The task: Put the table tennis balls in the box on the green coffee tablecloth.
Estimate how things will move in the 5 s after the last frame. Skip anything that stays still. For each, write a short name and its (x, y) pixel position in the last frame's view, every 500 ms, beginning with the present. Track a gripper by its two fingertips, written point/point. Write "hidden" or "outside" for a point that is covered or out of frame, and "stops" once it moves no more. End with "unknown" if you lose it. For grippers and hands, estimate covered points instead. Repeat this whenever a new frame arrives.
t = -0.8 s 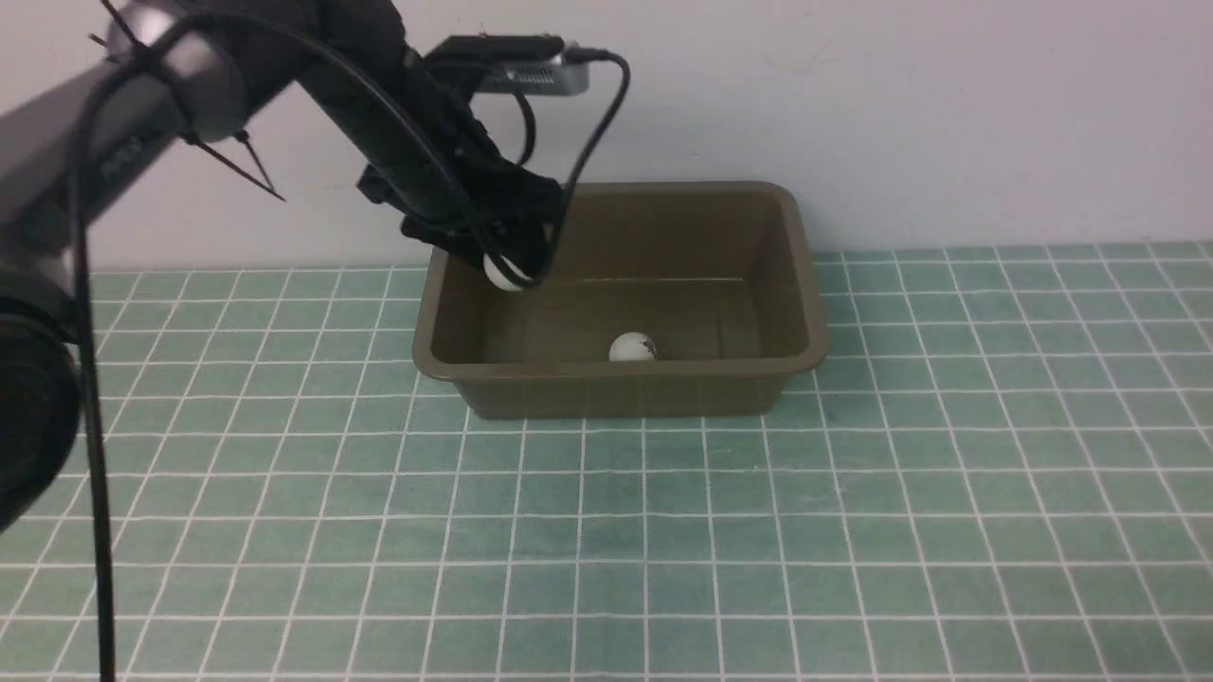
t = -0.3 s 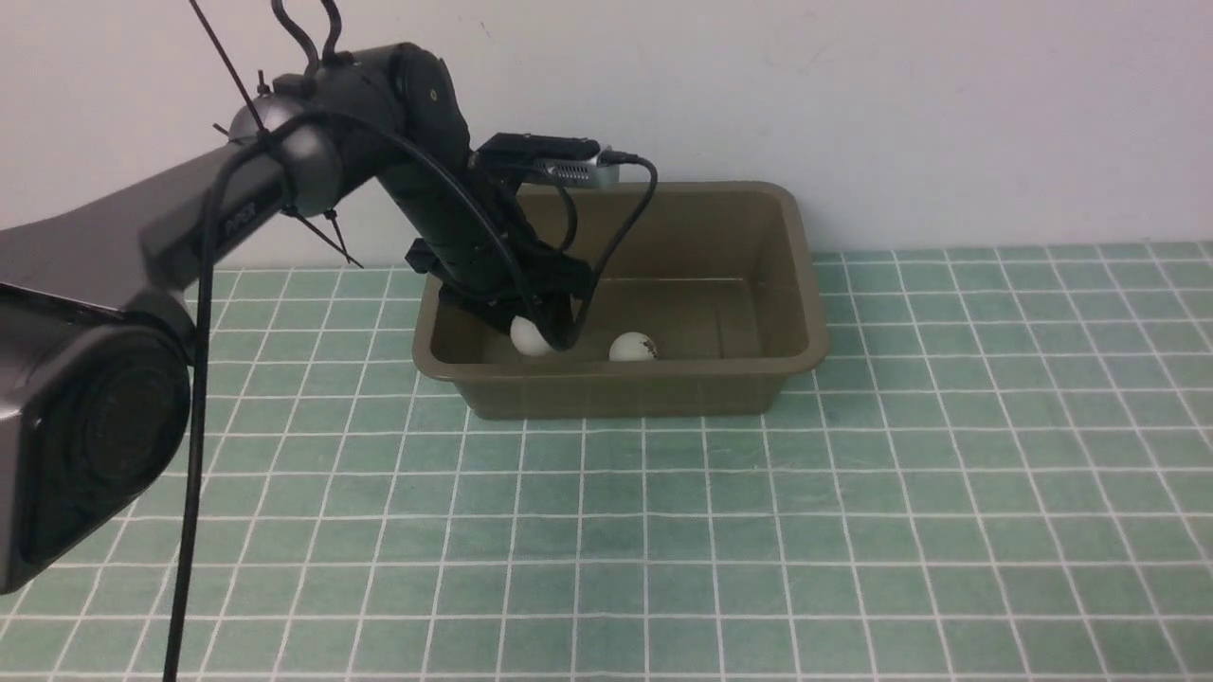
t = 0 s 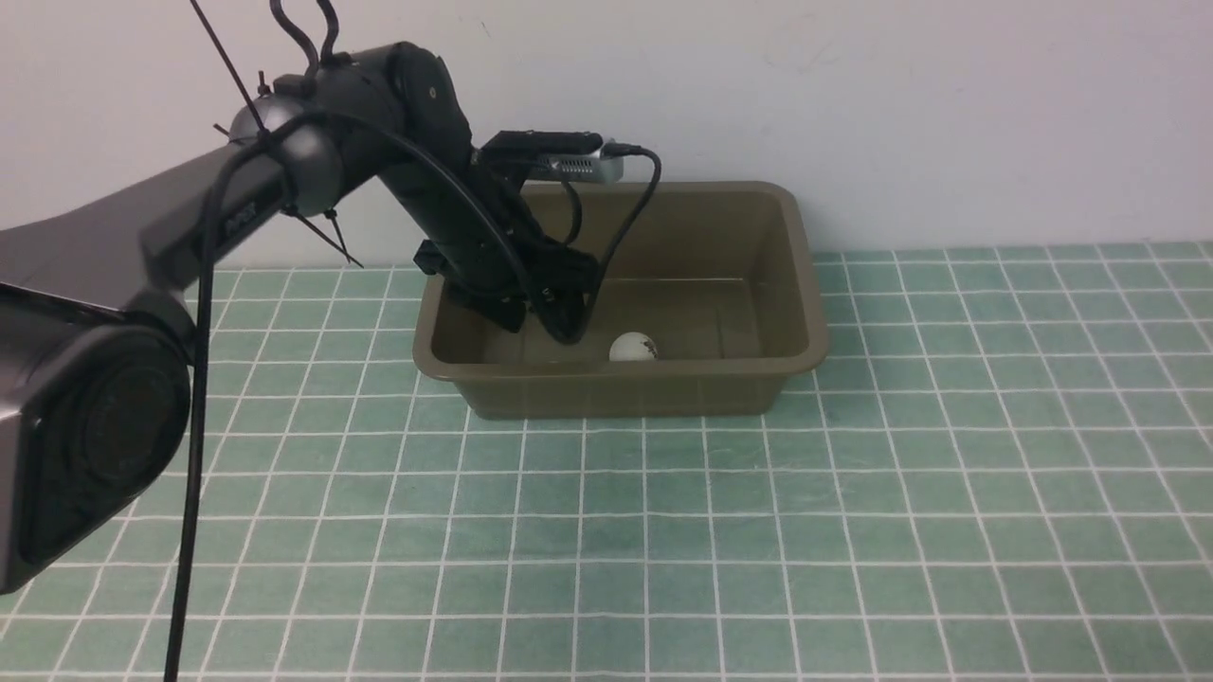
white table tennis ball: hidden (580, 377) (584, 373) (568, 373) (553, 375) stops
robot's left gripper: (530, 325)/(579, 332) (510, 24)/(510, 24) (325, 18)/(325, 18) (209, 453)/(209, 453) outside (31, 552)/(31, 552) (1, 600)/(1, 600) (16, 619)/(16, 619) (6, 648)/(6, 648) stops

